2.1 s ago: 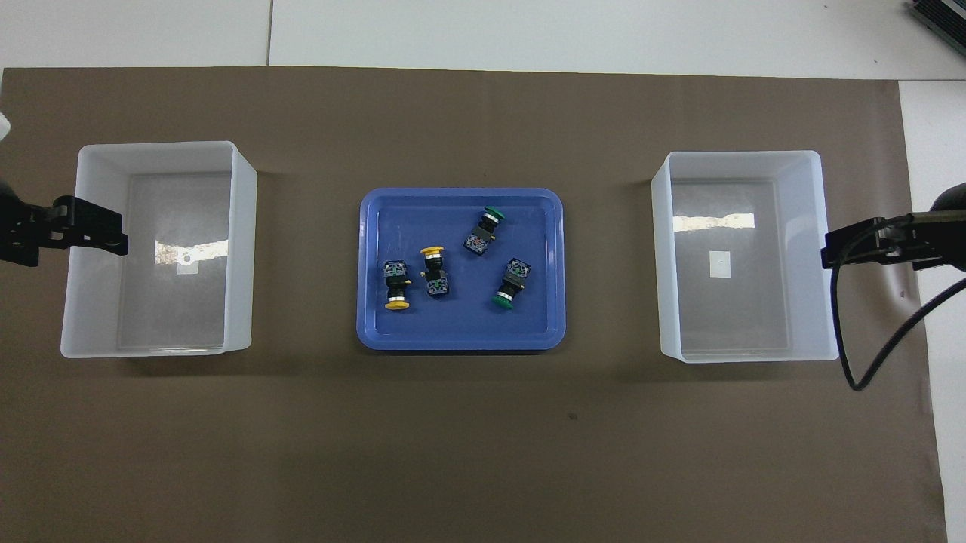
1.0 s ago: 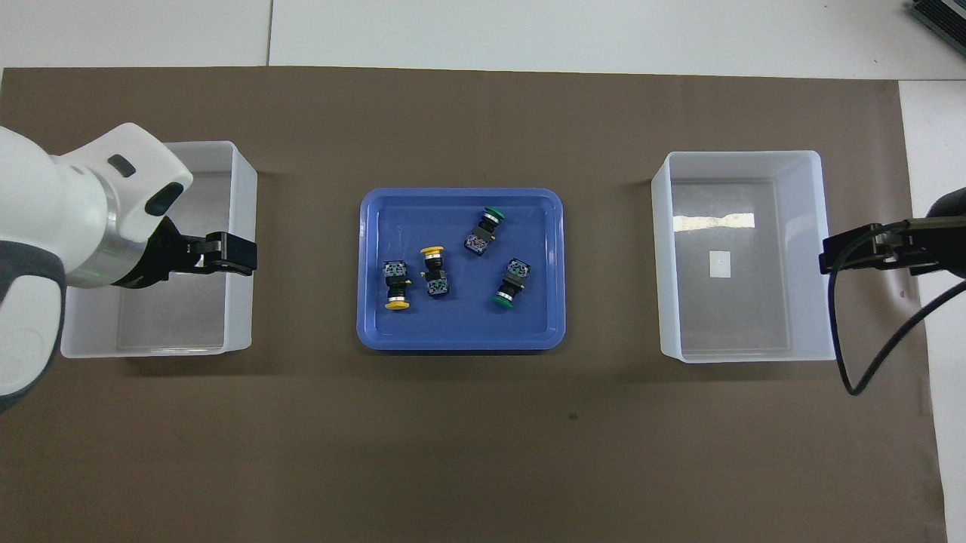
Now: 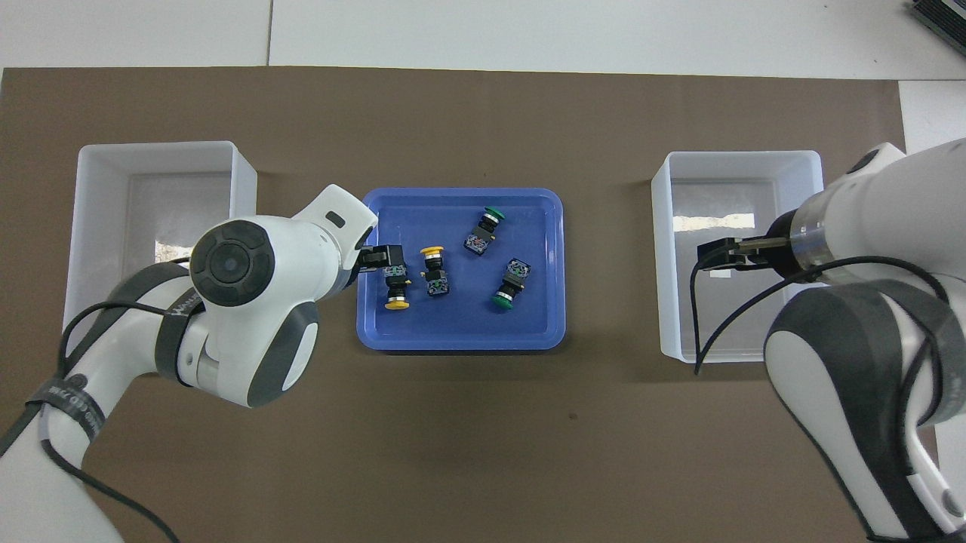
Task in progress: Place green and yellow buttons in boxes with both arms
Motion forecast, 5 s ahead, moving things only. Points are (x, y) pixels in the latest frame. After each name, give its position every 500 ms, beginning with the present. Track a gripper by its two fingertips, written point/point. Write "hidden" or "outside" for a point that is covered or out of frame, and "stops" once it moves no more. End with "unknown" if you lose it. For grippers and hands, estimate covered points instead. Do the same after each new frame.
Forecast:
yellow push button: (395, 285) (395, 285) (395, 285) (392, 288) (325, 265) (233, 240) (178, 252) (193, 264) (193, 265) (193, 265) hidden
green push button: (512, 282) (512, 282) (512, 282) (512, 282) (512, 282) (512, 280) (541, 262) (665, 216) (729, 225) (743, 244) (742, 247)
robot's left gripper: (385, 252)/(328, 260) (417, 267)/(365, 271) (415, 269)/(367, 271) (402, 274)/(380, 275) (374, 256)/(350, 258) (236, 216)/(209, 221) (196, 241)/(171, 243) (210, 249)/(173, 253) (193, 223)/(131, 227) (293, 218)/(231, 229) (392, 248)/(334, 252)
robot's right gripper: (780, 259)/(710, 261) (649, 256)/(588, 251) (589, 262)/(534, 251) (561, 278)/(509, 263) (543, 289)/(499, 275) (524, 296)/(496, 286) (532, 277)/(514, 270) (679, 224)/(658, 222) (755, 236)/(735, 238) (754, 253)/(736, 255) (761, 249)/(726, 253)

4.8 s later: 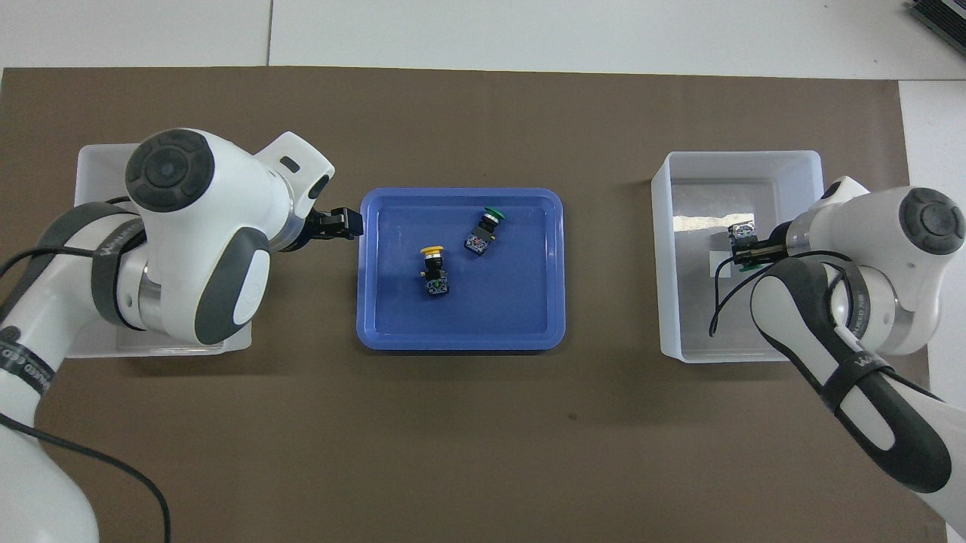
yellow push button: (435, 271) (435, 271) (435, 271) (435, 271) (425, 264) (353, 241) (213, 228) (141, 239) (143, 250) stops
green push button: (483, 231) (483, 231) (483, 231) (483, 231) (483, 231) (483, 231) (483, 231) (487, 232) (569, 209) (667, 218) (708, 249)
robot's left gripper: (347, 229)/(288, 235) (421, 260)/(365, 261) (449, 261)/(398, 262) (449, 265)/(416, 266) (443, 261)/(419, 263) (368, 220)/(342, 226) (231, 214)/(204, 219) (132, 229)/(105, 230) (156, 246)/(118, 248) (137, 233)/(79, 235) (95, 232)/(20, 230)
robot's right gripper: (754, 253)/(735, 255) (768, 238)/(717, 245) (734, 217)/(676, 219) (633, 219)/(580, 204) (555, 232)/(508, 211) (522, 240)/(476, 218) (505, 255)/(461, 240) (493, 254)/(472, 247) (562, 230)/(536, 222) (701, 237)/(676, 236) (726, 276)/(703, 277)

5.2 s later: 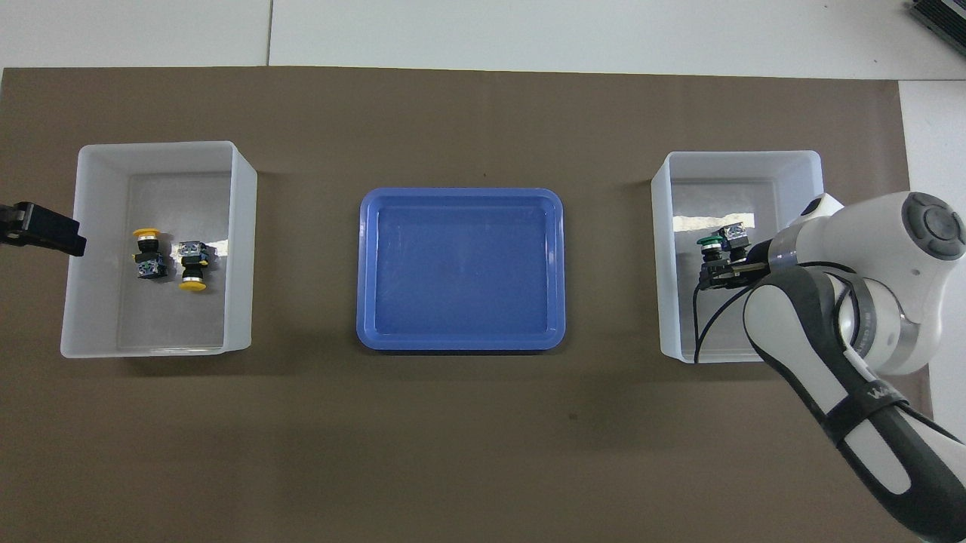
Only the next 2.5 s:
robot's left gripper: (75, 245)/outside (77, 278)/outside (103, 279)/(21, 269) (108, 266)/(26, 256) stops
robot's right gripper: (726, 281)/(703, 283) (739, 280)/(696, 283) (777, 251)/(721, 253) (855, 245)/(782, 242) (889, 262)/(810, 260) (917, 259)/(834, 258)

